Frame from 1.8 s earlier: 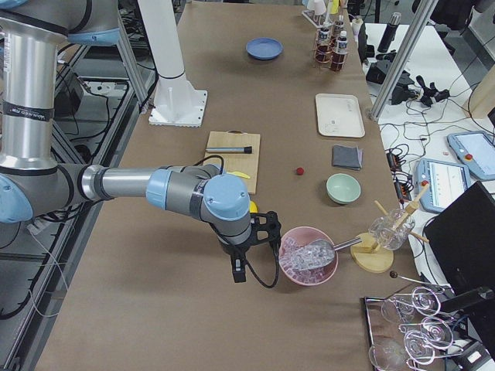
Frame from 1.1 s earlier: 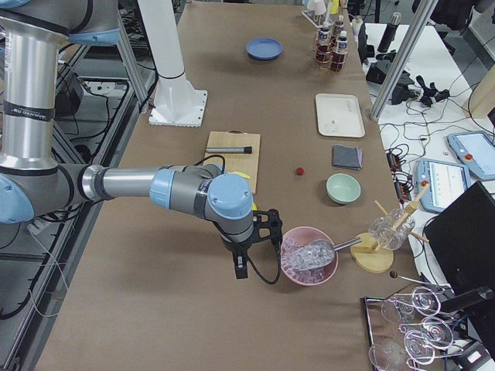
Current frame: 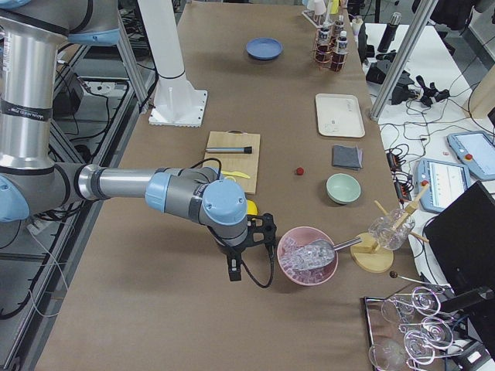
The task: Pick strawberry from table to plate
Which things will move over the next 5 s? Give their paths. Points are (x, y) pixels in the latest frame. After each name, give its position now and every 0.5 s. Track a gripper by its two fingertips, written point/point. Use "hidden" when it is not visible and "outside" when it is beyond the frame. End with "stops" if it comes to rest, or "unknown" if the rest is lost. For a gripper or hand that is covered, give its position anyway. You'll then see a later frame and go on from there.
blue plate: (265, 48) (265, 48) (265, 48) (265, 48) (264, 50) (263, 52) (269, 64) (273, 76) (270, 88) (266, 101) (264, 108)
left gripper: (235, 281)/(235, 277) (238, 277)/(238, 274) (241, 274)/(241, 271) (244, 271)/(244, 268) (246, 270)/(246, 267) (248, 268)/(248, 265) (253, 263)/(253, 260) (260, 254)/(260, 251) (277, 223)/(277, 219) (295, 192)/(294, 188) (304, 174)/(303, 171)
right gripper: outside outside outside (265, 27)/(265, 25) (266, 36)/(266, 34) (266, 45)/(266, 43) (270, 56)/(270, 54) (273, 66)/(273, 65) (269, 78)/(269, 76) (266, 90)/(266, 88) (264, 96)/(264, 93)

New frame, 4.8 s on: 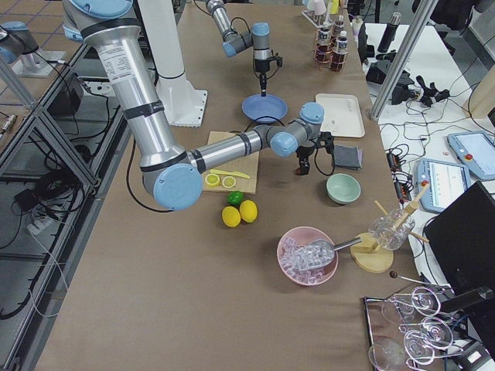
red strawberry: (299, 171) (299, 171) (299, 171) hidden hidden hidden (266, 114) stops
left gripper: (304, 175)/(303, 171) (303, 174)/(302, 170) (302, 173)/(301, 170) (295, 161)/(295, 157) (284, 139)/(283, 135) (273, 116)/(272, 113) (265, 112)/(265, 108) (272, 115)/(272, 111) (282, 135)/(282, 132) (289, 186)/(289, 183) (296, 237)/(296, 234)
right gripper: (264, 97)/(264, 94) (264, 95)/(264, 92) (264, 94)/(264, 91) (268, 85)/(268, 81) (275, 69)/(275, 66) (283, 53)/(283, 51) (285, 44)/(285, 42) (286, 33)/(286, 31) (286, 26)/(286, 23) outside outside

